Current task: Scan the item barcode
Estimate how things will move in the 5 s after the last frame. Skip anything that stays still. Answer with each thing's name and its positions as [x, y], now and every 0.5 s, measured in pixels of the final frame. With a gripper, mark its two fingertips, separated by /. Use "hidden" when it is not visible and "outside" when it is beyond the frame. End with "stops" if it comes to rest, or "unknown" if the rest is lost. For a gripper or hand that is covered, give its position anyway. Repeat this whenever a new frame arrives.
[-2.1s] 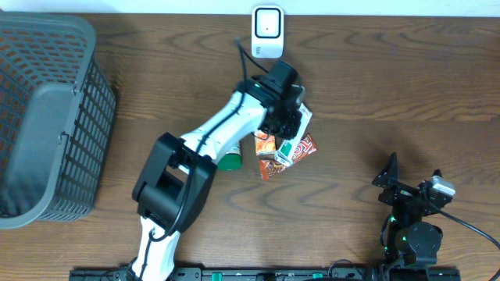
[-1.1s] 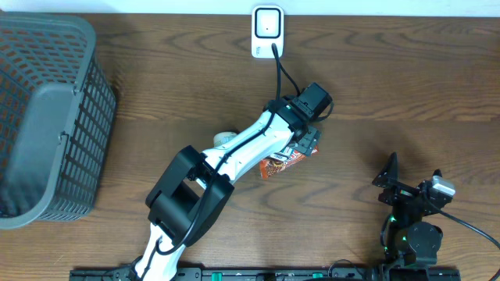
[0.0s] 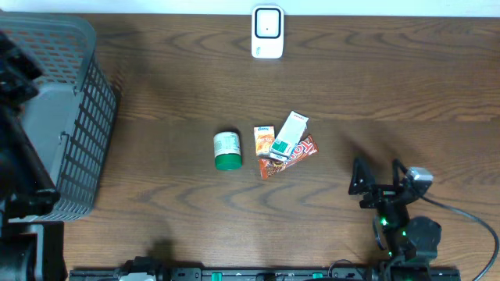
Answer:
white jar with green lid: [227, 151] [227, 151] [227, 151] [227, 151] [227, 151] [227, 151] [229, 157] [228, 189] [229, 223] [234, 226] [234, 226]
robot's right gripper: [357, 158]/[391, 160] [311, 123]/[348, 123] [228, 136]/[260, 130] [216, 157]/[251, 148] [214, 152]/[250, 147] [218, 162]/[244, 159] [220, 162]/[241, 159] [222, 173]/[244, 170] [219, 175]/[251, 174] [224, 187]/[262, 180] [214, 215]/[253, 204]

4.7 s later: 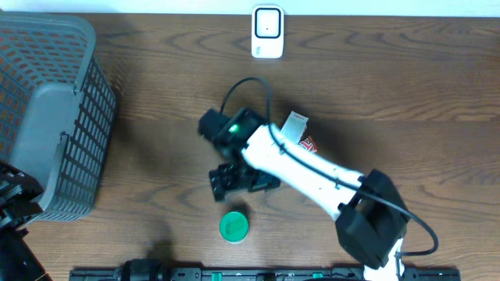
white jar with green lid: [234, 226] [234, 226] [233, 228] [232, 229] hidden hidden hidden [227, 142] [227, 136] [225, 130] [220, 126]
robot's right gripper: [223, 200]/[262, 191] [214, 214]/[254, 205] [211, 222]/[250, 217] [211, 239]/[249, 234] [221, 238]/[244, 233] [228, 214]/[245, 197] [235, 188]/[250, 154] [254, 170]/[265, 135] [254, 140]/[275, 111] [231, 120]/[261, 99] [231, 127]/[270, 121]

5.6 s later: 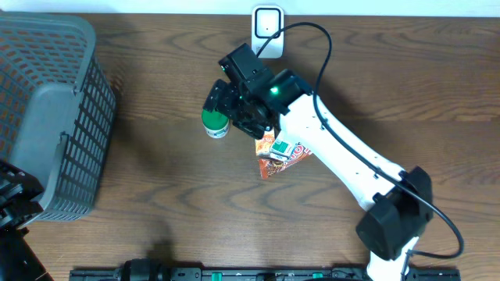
white jar with green lid: [215, 122] [215, 122] [215, 122] [216, 123] [220, 129] [227, 132] [245, 125] [251, 122] [239, 126] stops
small orange packet: [265, 140] [265, 140] [265, 140] [265, 140] [265, 140] [266, 140] [274, 137] [278, 136] stops
robot's right gripper: [209, 105]/[241, 125] [204, 103]/[230, 128] [203, 95]/[226, 122] [204, 98]/[226, 124] [208, 115]/[223, 132] [219, 132]/[238, 143] [247, 136]/[269, 143] [232, 120]/[256, 122] [225, 124]/[256, 123] [226, 129]/[260, 121] [225, 129]/[258, 122]

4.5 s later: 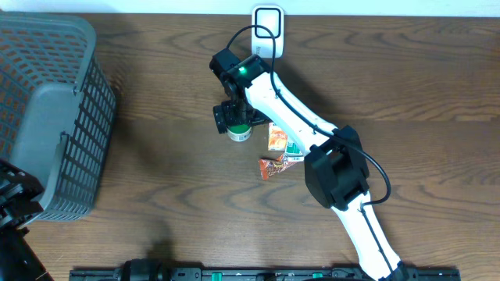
white jar with green lid: [239, 126] [239, 126] [241, 126] [245, 131] [252, 142] [252, 133] [252, 126] hidden [266, 19] [268, 18] [338, 39]
robot's right gripper: [226, 129]/[260, 121] [225, 129]/[258, 122] [229, 131]/[254, 125] [233, 135]/[254, 130] [244, 150]/[266, 148] [238, 139]/[260, 142] [236, 110]/[257, 111] [250, 18]/[272, 15] [253, 14]/[275, 11] [258, 5]/[280, 4] [296, 34]/[320, 32]

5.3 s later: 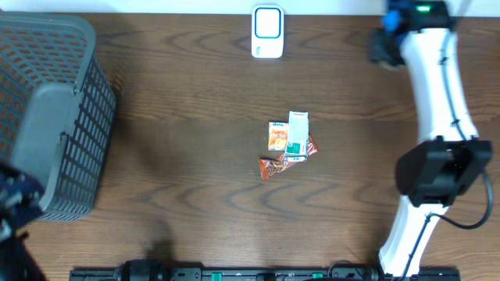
white jar with green lid: [390, 55] [487, 89] [486, 126] [484, 145] [483, 140] stops
red candy bar: [288, 158] [288, 158] [288, 158] [288, 158] [288, 158] [288, 158] [288, 158] [287, 159] [286, 162] [284, 165] [286, 168]
robot's left gripper: outside outside [1, 254]/[71, 234] [42, 214]/[102, 204] [51, 182]/[103, 168] [68, 164]/[108, 148] [82, 167]/[114, 149] [84, 169]/[116, 151] [91, 176]/[123, 157] [99, 187]/[130, 169] [100, 188]/[131, 170]
robot's right gripper: [383, 55]/[410, 57] [478, 84]/outside [474, 127]/[495, 142] [473, 134]/outside [474, 82]/outside [375, 75]/[404, 93] [308, 114]/[329, 129] [295, 122]/[307, 134] [292, 133]/[299, 139] [308, 126]/[315, 135] [289, 137]/[295, 142]

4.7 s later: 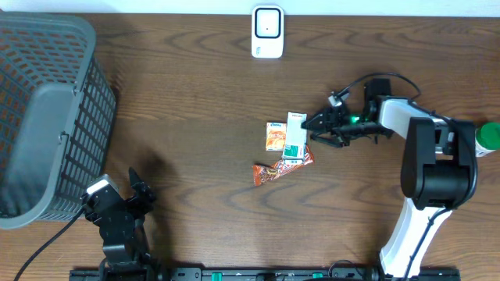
white and green box: [295, 138] [301, 137] [308, 135] [305, 139] [265, 160] [257, 165] [258, 165] [258, 165] [252, 139] [259, 114] [265, 116]
red candy bar: [284, 166] [288, 169] [293, 172] [297, 174] stops
robot's right gripper: [302, 127]/[310, 137] [292, 140]/[294, 142] [316, 135]/[317, 138] [304, 137]/[304, 137] [265, 158]/[265, 158] [257, 164]/[257, 164] [258, 163]/[258, 163] [259, 166]/[259, 166] [251, 137]/[251, 137] [263, 111]/[263, 111] [267, 111]/[267, 111]

